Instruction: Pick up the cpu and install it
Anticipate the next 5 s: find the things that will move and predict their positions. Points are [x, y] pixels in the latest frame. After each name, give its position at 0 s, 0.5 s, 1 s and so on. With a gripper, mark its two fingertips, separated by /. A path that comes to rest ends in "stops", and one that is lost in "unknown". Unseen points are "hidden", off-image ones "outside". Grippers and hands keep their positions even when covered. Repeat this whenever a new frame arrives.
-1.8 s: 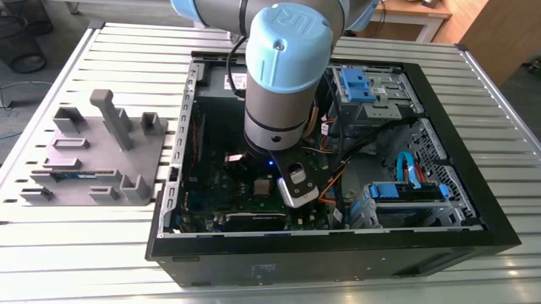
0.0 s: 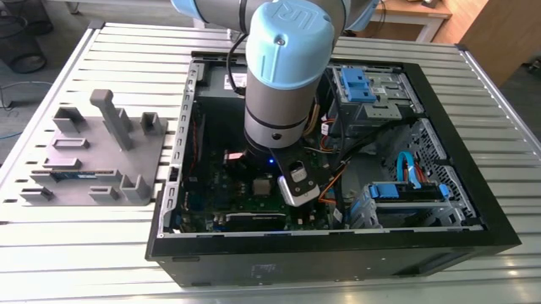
gripper: [278, 193]/[255, 192] [278, 193]/[256, 192] [274, 193]/[260, 192] [268, 193]/[266, 193] stops

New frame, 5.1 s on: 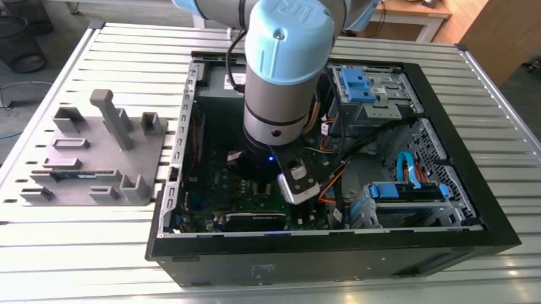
gripper: [267, 191]/[266, 191] [267, 188]/[267, 188] [267, 184]/[267, 184] [267, 182]/[267, 182] [267, 181]/[267, 181] [267, 181]/[267, 181] [267, 181]/[267, 181] [267, 181]/[267, 181] [267, 181]/[267, 181] [268, 179]/[267, 179] [270, 176]/[270, 176]

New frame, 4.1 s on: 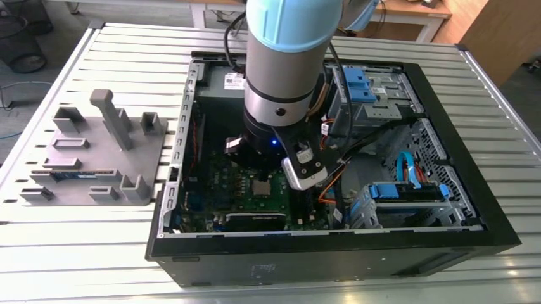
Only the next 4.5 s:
gripper: [267, 181]/[267, 181] [268, 178]/[268, 178] [271, 176]/[270, 176] [275, 174]/[275, 174] [279, 171]/[279, 171] [283, 168]/[283, 168] [288, 166]/[288, 166] [291, 162]/[290, 162] [291, 158]/[291, 158] [292, 156]/[292, 156]

